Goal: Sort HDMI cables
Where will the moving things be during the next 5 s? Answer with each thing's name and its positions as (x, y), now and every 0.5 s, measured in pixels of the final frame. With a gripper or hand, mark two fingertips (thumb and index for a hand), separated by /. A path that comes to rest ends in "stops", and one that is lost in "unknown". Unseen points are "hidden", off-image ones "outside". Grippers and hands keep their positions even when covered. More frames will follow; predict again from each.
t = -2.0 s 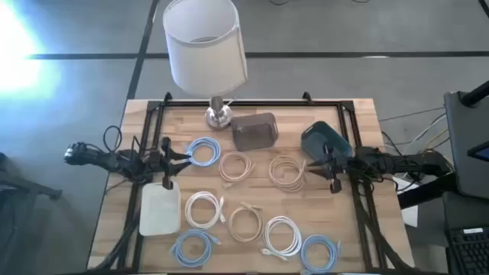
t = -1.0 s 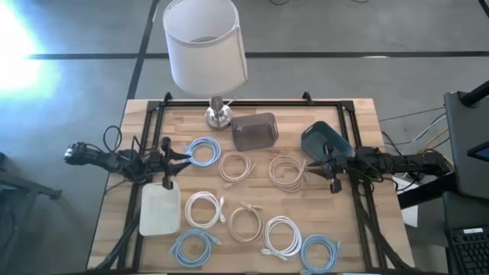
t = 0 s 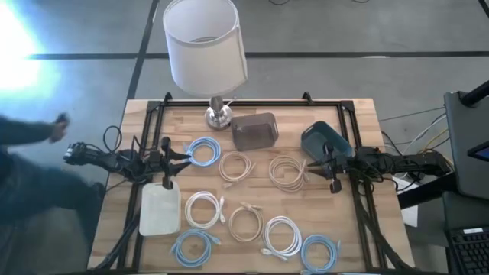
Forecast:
passer-by's hand: (65, 122)/(63, 134) (104, 76)/(107, 86) (107, 15)/(109, 24) outside outside outside outside outside outside outside outside

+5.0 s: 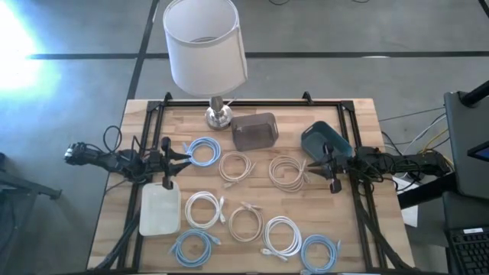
robot's left gripper: (191, 158)/(191, 162) (191, 157)/(191, 162) (187, 146)/(188, 151) (188, 146)/(190, 151) (195, 144)/(199, 153) (199, 147)/(205, 154) (209, 153)/(214, 161) (208, 155)/(213, 162) (207, 156)/(213, 163) (211, 162)/(211, 163) (207, 154)/(208, 155)
robot's right gripper: (308, 170)/(307, 167) (308, 171)/(307, 167) (309, 167)/(309, 164) (311, 147)/(312, 141) (304, 147)/(306, 139) (298, 144)/(302, 137) (291, 143)/(295, 136) (279, 147)/(283, 140) (266, 149)/(270, 142) (261, 149)/(265, 142) (261, 148)/(265, 141)

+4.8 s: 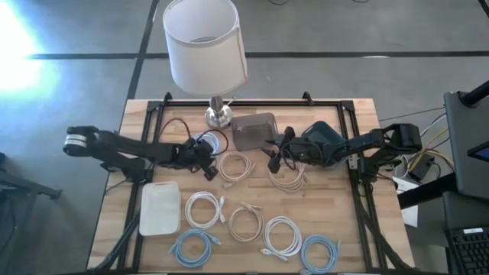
blue coiled cable: (203, 146) (190, 160) (173, 178) (150, 205) (153, 205) (155, 204) stops
robot's left gripper: (214, 156)/(215, 157) (204, 167)/(205, 168) (177, 198)/(178, 200) (164, 219)/(165, 221) (162, 219)/(163, 222) (157, 215)/(158, 223) (177, 219)/(179, 225) (192, 240)/(194, 245) (185, 235)/(186, 240) (192, 231)/(193, 237) (190, 232)/(191, 238)

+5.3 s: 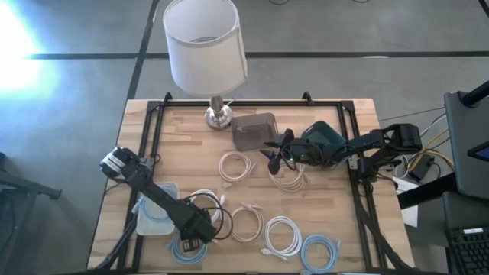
blue coiled cable: (189, 245) (199, 245) (194, 225) (204, 211) (196, 197) (160, 206) (154, 214) (153, 214) (154, 212) stops
robot's left gripper: (188, 229)/(189, 235) (199, 231)/(199, 232) (190, 207)/(191, 209) (198, 191)/(199, 193) (188, 181)/(188, 183) (154, 193)/(155, 194) (143, 201)/(145, 203) (142, 201)/(143, 203) (140, 196)/(142, 198) (149, 196)/(154, 200) (153, 193)/(158, 197)

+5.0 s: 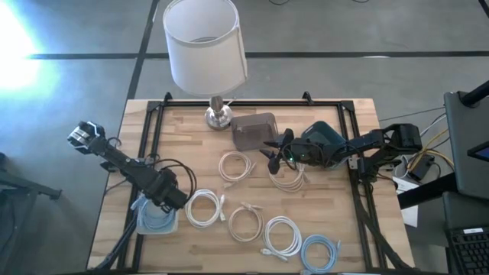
beige coiled cable: (236, 167) (236, 167) (236, 167) (236, 167) (236, 167) (243, 157) (251, 147) (253, 133) (254, 118) (255, 127) (255, 129)
robot's left gripper: (153, 193)/(158, 197) (177, 175)/(181, 179) (188, 158)/(192, 163) (204, 149)/(207, 154) (203, 143)/(206, 148) stops
robot's right gripper: (260, 150)/(263, 143) (257, 159)/(260, 152) (253, 169)/(254, 162) (239, 181)/(240, 171) (238, 185)/(237, 177) (241, 183)/(240, 182) (246, 163)/(246, 161) (246, 134)/(246, 132) (248, 132)/(249, 129) (245, 135)/(247, 129) (260, 148)/(263, 142)

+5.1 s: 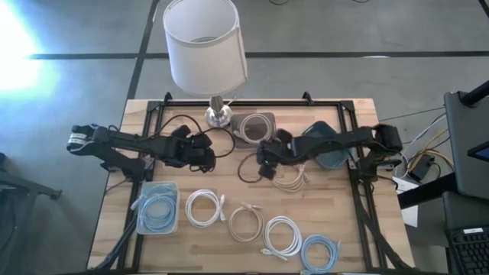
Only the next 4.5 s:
beige coiled cable: (288, 173) (288, 173) (288, 173) (288, 172) (282, 171) (264, 162) (257, 126) (256, 124) (255, 127) (254, 128)
robot's right gripper: (265, 157)/(268, 150) (278, 183)/(281, 178) (274, 185)/(277, 180) (277, 187)/(280, 183) (274, 187)/(274, 186) (257, 178)/(257, 177) (245, 136)/(245, 136) (244, 137)/(245, 136) (244, 137)/(246, 134) (245, 143)/(248, 137)

